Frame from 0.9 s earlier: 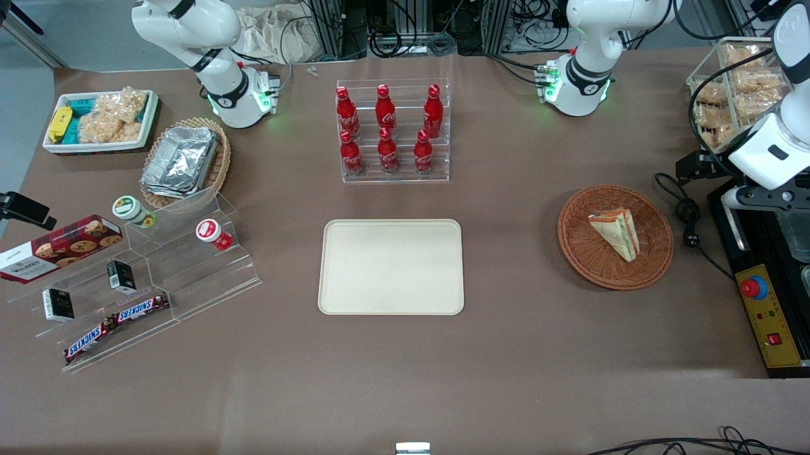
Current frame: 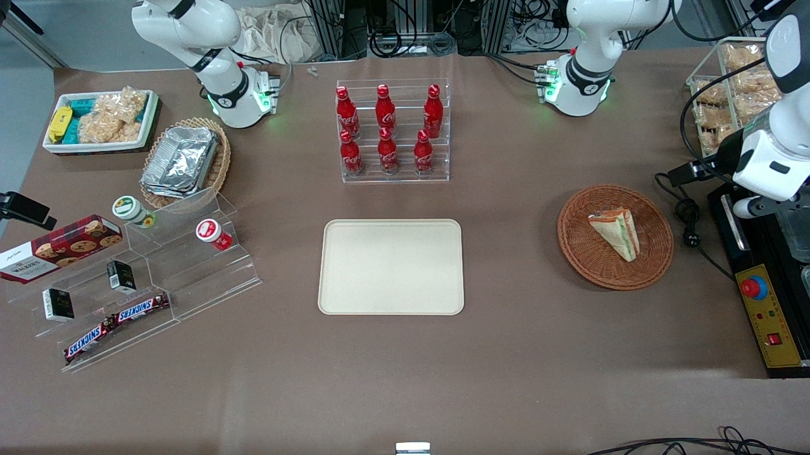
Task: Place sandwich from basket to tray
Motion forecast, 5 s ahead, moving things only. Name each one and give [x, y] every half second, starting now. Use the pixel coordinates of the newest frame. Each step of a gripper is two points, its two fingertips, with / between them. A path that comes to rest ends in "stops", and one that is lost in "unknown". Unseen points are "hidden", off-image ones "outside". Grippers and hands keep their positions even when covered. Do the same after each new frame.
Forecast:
triangular sandwich: [615, 234] [615, 234] [615, 234] [615, 234] [615, 234] [615, 234] [620, 235] [643, 225] [627, 223] [524, 239] [458, 255]
gripper: [673, 189]/[720, 177] [656, 220]/[687, 194] [636, 228]/[661, 203] [620, 235]/[642, 212] [607, 242]/[627, 220] [611, 239]/[621, 229] [617, 237]/[622, 233] [647, 225]/[654, 220] [620, 218]/[631, 216] [519, 225]/[529, 224] [452, 249]/[460, 248]

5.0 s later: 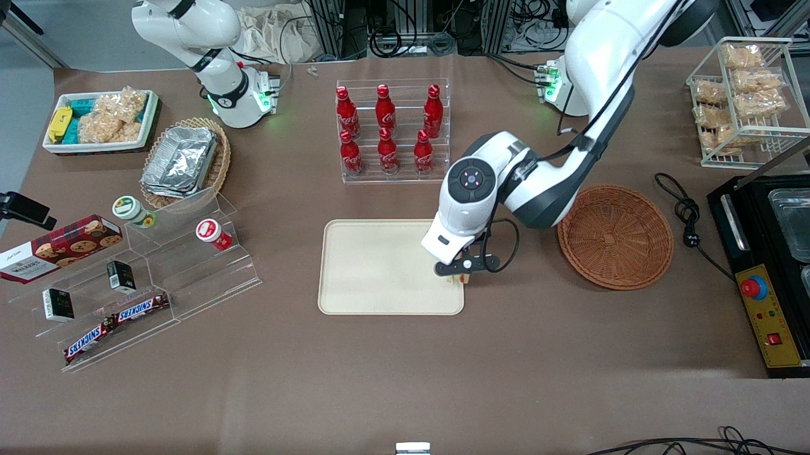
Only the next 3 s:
triangular sandwich: [458, 255] [444, 270] stops
gripper: [452, 249]/[460, 248] [438, 262]/[445, 261] [434, 268]/[443, 266] [422, 272]/[451, 267] [419, 275]/[453, 269] [453, 283]/[490, 272] [525, 254]/[568, 243]

